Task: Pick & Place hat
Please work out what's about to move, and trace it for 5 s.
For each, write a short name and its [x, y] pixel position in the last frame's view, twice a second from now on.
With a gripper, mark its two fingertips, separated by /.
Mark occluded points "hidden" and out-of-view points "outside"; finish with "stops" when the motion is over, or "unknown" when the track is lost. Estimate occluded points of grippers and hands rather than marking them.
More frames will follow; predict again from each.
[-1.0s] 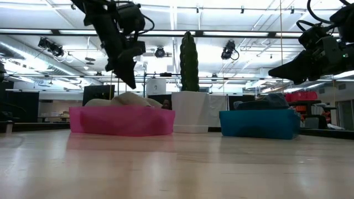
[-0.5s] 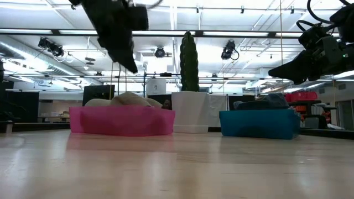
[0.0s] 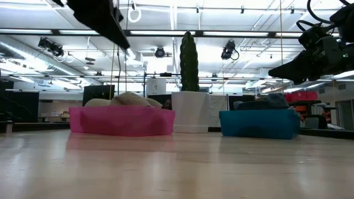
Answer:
robot's left gripper: [130, 50]/[130, 50] [111, 6]/[110, 5] outside outside [79, 17]/[78, 16] [76, 38]/[75, 37] stops

